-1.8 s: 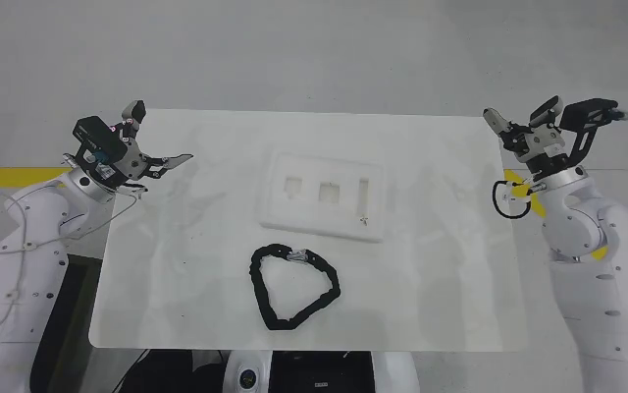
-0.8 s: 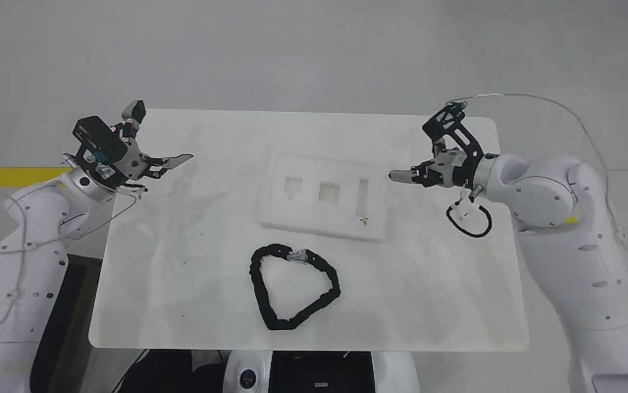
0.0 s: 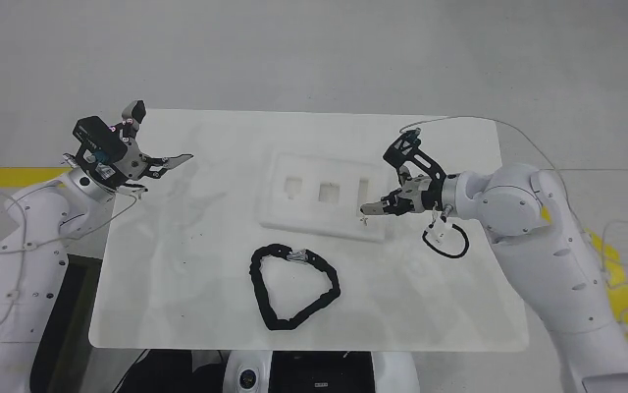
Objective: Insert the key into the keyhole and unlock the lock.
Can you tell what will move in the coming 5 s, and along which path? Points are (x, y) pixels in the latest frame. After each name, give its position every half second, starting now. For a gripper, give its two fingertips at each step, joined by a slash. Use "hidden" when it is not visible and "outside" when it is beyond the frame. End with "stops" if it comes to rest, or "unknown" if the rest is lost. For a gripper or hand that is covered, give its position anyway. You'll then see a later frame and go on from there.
small metal key: (363, 220) hidden hidden hidden hidden hidden hidden (376, 217) (386, 210) (383, 196) (379, 190)
white foam block with recesses: (323, 196) (323, 196) (323, 196) (323, 196) (323, 196) (323, 196) (324, 195) (331, 195) (342, 196) stops
robot's right gripper: (360, 213)/(392, 176) (354, 227)/(390, 189) (335, 239)/(373, 203) (336, 239)/(367, 212) (345, 233)/(365, 218) (357, 226)/(366, 220) (365, 220)/(366, 220) (372, 212)/(372, 212) (386, 209)/(387, 209) (384, 198)/(385, 198) (379, 191)/(379, 190)

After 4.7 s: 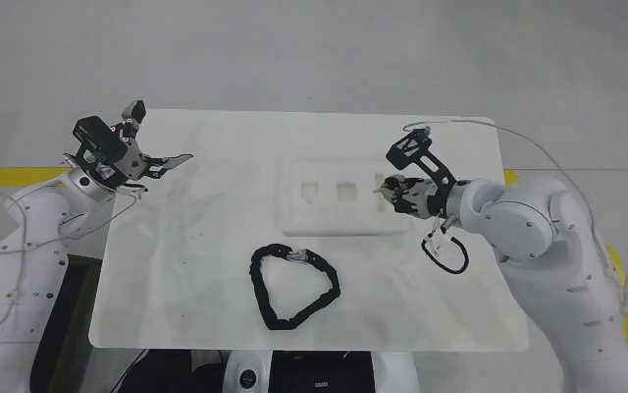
robot's left gripper: (141, 102)/(194, 159) (141, 102)/(194, 159) (181, 125)/(217, 187) (257, 197)/(260, 262) (281, 228)/(270, 292) (281, 228)/(270, 292) (299, 247)/(281, 309) (304, 240)/(287, 299) (302, 233)/(289, 289) (301, 233)/(291, 279) (300, 237)/(291, 274)

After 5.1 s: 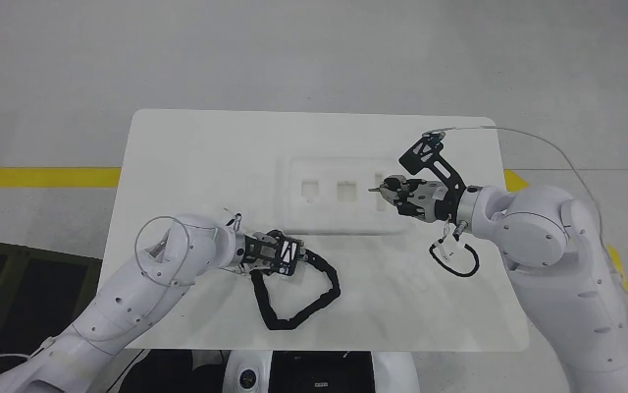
black chain lock: (294, 286) (294, 285) (294, 284) (294, 276) (292, 266) stops
small metal key: (378, 190) (378, 190) (378, 190) (356, 207) (330, 228) (314, 230) (305, 230) (300, 230) (296, 229) stops
robot's left gripper: (300, 237)/(292, 272) (300, 247)/(297, 262) (303, 249)/(303, 252) (292, 241)/(292, 245) (288, 231)/(289, 235) (290, 228)/(292, 231) (293, 226)/(294, 230) (284, 232)/(285, 235) (284, 231)/(286, 235) (284, 231)/(286, 235) (289, 232)/(291, 236)
robot's right gripper: (379, 191)/(379, 191) (379, 191)/(379, 191) (379, 191)/(379, 191) (366, 202)/(367, 201) (332, 230)/(332, 229) (312, 238)/(312, 237) (311, 239)/(311, 239) (304, 242)/(305, 241) (295, 240)/(295, 239) (293, 236)/(293, 235) (295, 235)/(295, 234)

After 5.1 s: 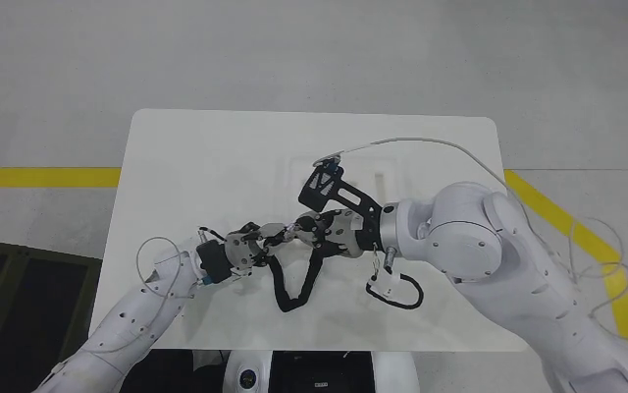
robot's right gripper: (296, 235)/(296, 234) (297, 236)/(297, 235) (297, 234)/(297, 233) (296, 232)/(297, 231) (298, 230)/(298, 229) (294, 230)/(295, 230) (290, 233)/(290, 232) (289, 233)/(290, 233) (278, 242)/(292, 223) (273, 247)/(309, 195) (313, 209)/(314, 209)

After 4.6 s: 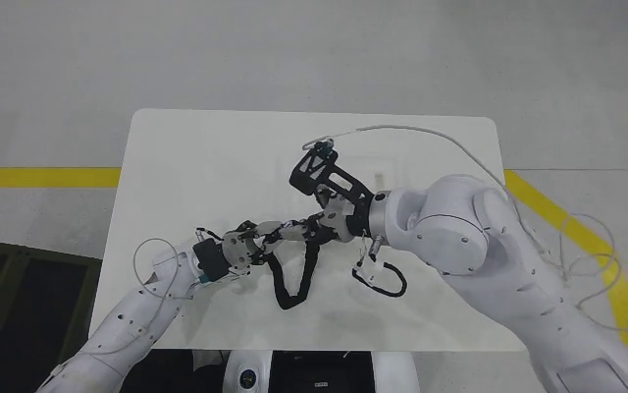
black chain lock: (290, 262) (291, 264) (291, 265) (292, 267) (292, 267) (292, 267) (291, 267) (289, 267) (288, 267) (288, 272) (289, 276)
small metal key: (297, 223) (298, 223) (299, 222) (298, 223) (297, 224) (297, 224) (297, 223) (296, 223) (296, 224) (301, 231) (306, 239)
robot's left gripper: (285, 229)/(287, 233) (284, 226)/(285, 230) (287, 228)/(289, 232) (289, 229)/(290, 232) (290, 229)/(292, 233) (290, 230)/(292, 234) (290, 230)/(291, 234) (282, 226)/(283, 229) (288, 231)/(289, 235) (290, 244)/(291, 248) (296, 244)/(296, 248)
robot's right gripper: (280, 239)/(311, 194) (316, 208)/(317, 208) (307, 214)/(307, 214) (300, 221)/(300, 220) (295, 219)/(295, 219) (299, 219)/(299, 218) (298, 220)/(298, 219) (308, 239)/(317, 186) (312, 256)/(323, 175) (319, 260)/(301, 187) (317, 263)/(293, 199)

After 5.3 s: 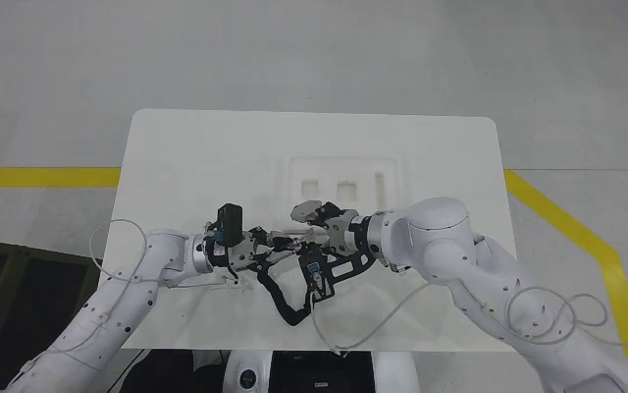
black chain lock: (289, 277) (289, 277) (293, 277) (293, 277) (289, 275) (278, 269) (267, 257) (270, 254) stops
small metal key: (306, 238) (301, 236) (298, 235) (295, 236) hidden (257, 216) (237, 196) (262, 194) (272, 194) stops
robot's left gripper: (294, 244)/(295, 248) (292, 243)/(292, 247) (294, 239)/(294, 243) (291, 240)/(292, 244) (286, 237)/(287, 241) (244, 223)/(245, 226) (226, 204)/(228, 206) (247, 200)/(249, 204) (229, 176)/(258, 225) (174, 151)/(219, 205) (133, 133)/(187, 185)
robot's right gripper: (312, 253)/(296, 208) (299, 237)/(297, 232) (294, 241)/(294, 240) (285, 246)/(285, 245) (290, 272)/(285, 212) (301, 267)/(306, 187) (312, 256)/(328, 181) (319, 253)/(340, 180) (319, 253)/(339, 179) (356, 213)/(398, 151) (389, 187)/(450, 129)

